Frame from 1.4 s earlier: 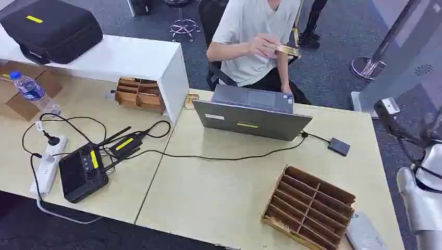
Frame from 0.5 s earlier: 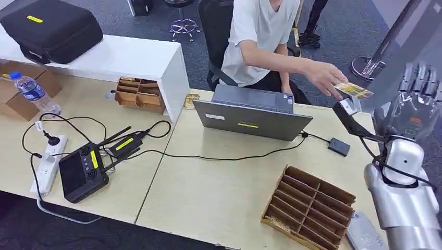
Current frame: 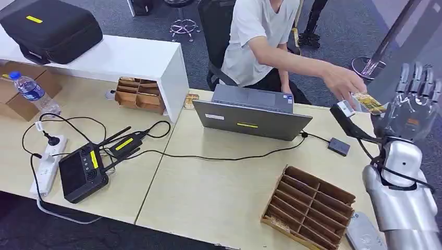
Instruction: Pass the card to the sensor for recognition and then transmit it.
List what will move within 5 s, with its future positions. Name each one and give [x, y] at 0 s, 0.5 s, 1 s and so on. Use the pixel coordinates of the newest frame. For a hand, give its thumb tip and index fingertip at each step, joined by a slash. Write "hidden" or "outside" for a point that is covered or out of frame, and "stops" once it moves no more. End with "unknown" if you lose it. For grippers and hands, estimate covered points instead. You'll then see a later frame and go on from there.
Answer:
yellow printed card: [369, 104] [371, 102] [373, 100] [375, 98] [401, 135] [402, 171] [385, 195] [387, 208] [399, 224] [398, 240] [401, 238]
robot hand: [375, 113]/[405, 65] [377, 109]/[400, 74] [380, 105]/[394, 83] [382, 101]/[388, 93] [411, 142]/[419, 135] [415, 180]/[423, 176] [399, 205]/[405, 201] [397, 216]/[404, 211] [408, 233]/[414, 227] [408, 247]/[415, 243] [411, 246]/[419, 241]
human hand on the left: [355, 95]/[366, 94] [332, 91]/[341, 90] [310, 86]/[317, 87] [287, 82]/[292, 83] [271, 87]/[275, 92] [272, 88]/[276, 93] [269, 84]/[271, 90] [270, 84]/[272, 90] [271, 84]/[274, 90] [297, 75]/[301, 81] [310, 105]/[314, 113]
human hand on the right: [283, 93]/[289, 97] [283, 91]/[289, 96] [283, 89]/[289, 95] [282, 88]/[289, 94] [272, 88]/[277, 92] [271, 88]/[277, 92] [268, 85]/[273, 90] [270, 85]/[275, 91] [272, 85]/[277, 91] [268, 88]/[275, 92] [271, 90]/[277, 93]

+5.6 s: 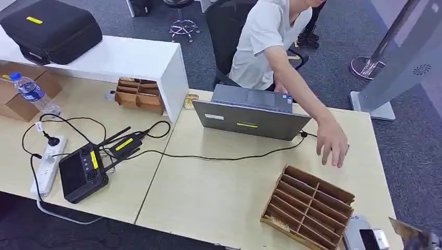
yellow printed card: [407, 230] hidden [430, 72] [411, 71] [373, 67] [324, 72] [272, 83] [275, 88] hidden [190, 99] [189, 101]
robot hand: [416, 240]/[424, 234] outside [434, 79]/[439, 71] [417, 77]/[422, 67] [379, 77]/[388, 51] [359, 96]/[374, 59] [356, 126]/[377, 86] [364, 158]/[398, 124] [374, 190]/[423, 160] [355, 221]/[406, 189] [314, 244]/[354, 209]
human hand on the left: [318, 153]/[324, 164] [319, 155]/[325, 162] [382, 109]/[387, 106] [395, 80]/[398, 88] [365, 73]/[369, 85] [332, 74]/[336, 80] [287, 85]/[291, 91] [273, 87]/[276, 92] stops
human hand on the right: [276, 91]/[282, 95] [276, 91]/[282, 95] [277, 92]/[284, 95] [278, 92]/[285, 95] [278, 91]/[285, 95] [278, 90]/[285, 94] [279, 87]/[285, 93] [265, 73]/[269, 82] [224, 69]/[223, 78] [197, 84]/[193, 90] [226, 75]/[225, 87]

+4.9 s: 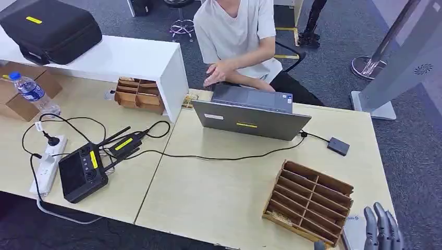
robot hand: [319, 242]/[367, 208] [291, 249]/[308, 214] [268, 249]/[282, 219] [267, 247]/[284, 217] [272, 235]/[299, 203] [277, 228]/[312, 196] [281, 230]/[316, 199] [280, 232]/[314, 200] [277, 234]/[311, 202] [278, 235]/[309, 204] [290, 226]/[300, 212]
human hand on the left: [271, 87]/[275, 92] [277, 89]/[281, 94] [294, 92]/[297, 101] [295, 92]/[298, 102] [294, 92]/[297, 102] [293, 91]/[297, 101] [293, 90]/[296, 101] [294, 90]/[296, 100] [286, 81]/[285, 91] stops
human hand on the right: [207, 72]/[204, 85] [285, 86]/[291, 95] [294, 92]/[299, 101] [295, 92]/[300, 100] [294, 92]/[300, 100] [294, 91]/[299, 100] [293, 90]/[298, 99] [293, 89]/[298, 98] [285, 82]/[291, 91] [281, 80]/[287, 89] [280, 81]/[286, 90]

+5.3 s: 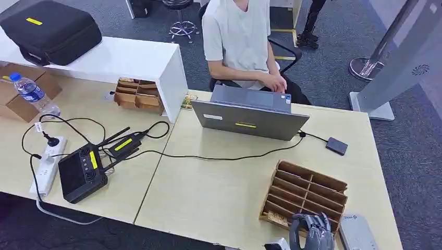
robot hand: [296, 221]/[294, 216] [291, 225]/[295, 221] [285, 228]/[296, 226] [281, 231]/[299, 226] [279, 227]/[310, 208] [278, 224]/[319, 193] [269, 218]/[305, 185] [259, 213]/[286, 178] [268, 225]/[284, 190] [270, 227]/[288, 192] [268, 230]/[285, 194]

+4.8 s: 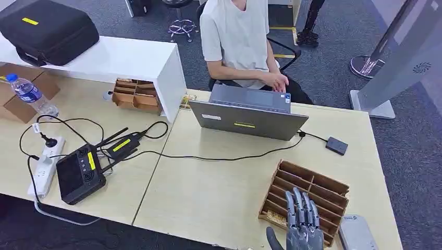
tan printed card: [277, 218] [277, 218] [277, 218] [277, 218] [275, 219] [271, 218] [271, 218] [272, 219] [274, 216] [281, 197] [282, 192]
wooden slotted organizer: [305, 203] [305, 203] [305, 203] [305, 203] [303, 205] [304, 211] [304, 211] [304, 211] [305, 210] [305, 197] [305, 194]
robot hand: [269, 228]/[287, 192] [265, 233]/[282, 196] [262, 235]/[277, 197] [262, 237]/[277, 200] [268, 228]/[272, 210] [270, 223]/[267, 218] [270, 223]/[267, 218] [270, 223]/[267, 218] [273, 221]/[270, 215] [280, 201]/[278, 194] [281, 196]/[280, 189]
human hand on the left: [285, 82]/[283, 92] [285, 82]/[283, 92] [285, 82]/[283, 92] [285, 79]/[284, 90] [282, 66]/[284, 70] [282, 65]/[283, 70] [282, 67]/[283, 71] stops
human hand on the right: [280, 79]/[287, 86] [280, 79]/[287, 86] [280, 79]/[287, 86] [289, 78]/[287, 89] [301, 55]/[293, 66] [300, 52]/[291, 63] [299, 52]/[290, 65] stops

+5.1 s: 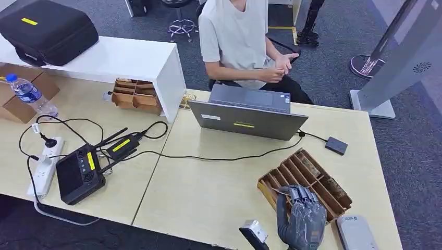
tan printed card: [282, 192] [301, 184] [342, 153] [353, 102] [352, 82] [352, 70] [346, 64] [300, 62] [252, 71] [219, 86] [198, 95]
robot hand: [281, 196]/[280, 189] [301, 192]/[302, 182] [341, 161]/[343, 152] [349, 108]/[353, 99] [350, 87]/[354, 78] [352, 77]/[356, 66] [349, 76]/[356, 52] [353, 82]/[364, 43] outside outside outside
human hand on the left: [283, 70]/[285, 73] [284, 72]/[285, 76] [277, 84]/[280, 89] stops
human hand on the right: [298, 55]/[290, 68] [299, 57]/[291, 71] [286, 61]/[295, 74] [305, 82]/[338, 80] [321, 86]/[351, 76] [333, 83]/[354, 71] [333, 79]/[352, 68] [295, 65]/[301, 68] [252, 66]/[251, 77] [219, 80]/[222, 90] [200, 88]/[204, 98]

